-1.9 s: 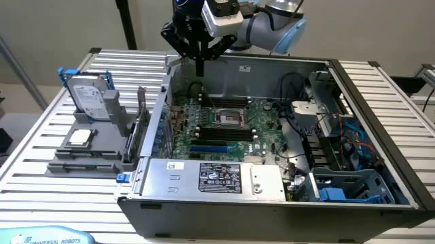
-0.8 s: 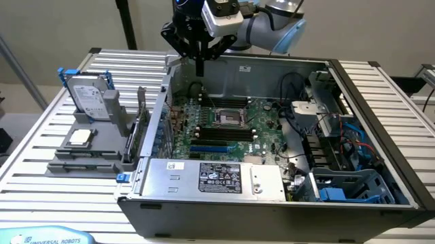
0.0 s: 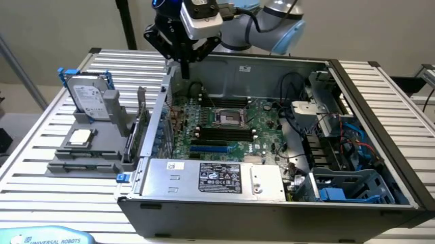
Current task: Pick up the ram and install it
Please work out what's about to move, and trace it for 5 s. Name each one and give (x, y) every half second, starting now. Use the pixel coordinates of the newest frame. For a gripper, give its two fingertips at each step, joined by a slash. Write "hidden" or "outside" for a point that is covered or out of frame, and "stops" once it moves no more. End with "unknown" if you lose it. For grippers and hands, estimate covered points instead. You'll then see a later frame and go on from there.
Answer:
gripper: (189, 75)/(188, 75) (176, 77)/(176, 77) (164, 80)/(164, 80) (151, 82)/(151, 82) (138, 85)/(138, 85) (126, 88)/(126, 88) (113, 91)/(113, 91) (101, 95)/(101, 95) (89, 98)/(88, 98) (77, 102)/(77, 102) (65, 105)/(65, 105)

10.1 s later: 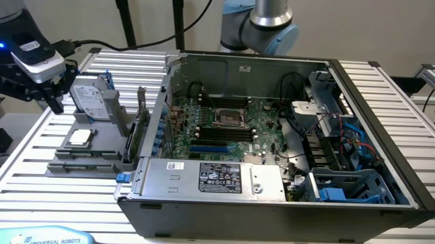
gripper: (59, 110)/(59, 110) (59, 111)/(59, 111) (59, 111)/(59, 111) (59, 112)/(59, 112) (59, 113)/(59, 113) (60, 114)/(60, 115) (60, 116)/(60, 116) (61, 117)/(61, 117) (62, 118)/(61, 118) stops

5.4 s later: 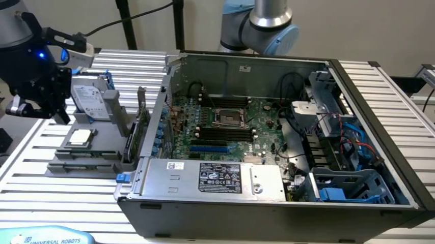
gripper: (64, 122)/(63, 122) (64, 123)/(64, 123) (65, 124)/(65, 124) (65, 127)/(65, 127) (64, 136)/(64, 136) (67, 139)/(65, 142) (71, 138)/(67, 148) (74, 140)/(69, 151) (76, 143)/(72, 154) (78, 146)/(74, 156) (80, 148)/(76, 159)

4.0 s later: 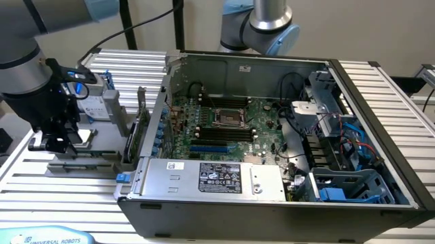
gripper: (76, 143)/(72, 154) (78, 146)/(74, 156) (80, 148)/(76, 159) (81, 151)/(77, 162) (83, 155)/(78, 165) (84, 158)/(80, 169) (86, 161)/(82, 171) stops

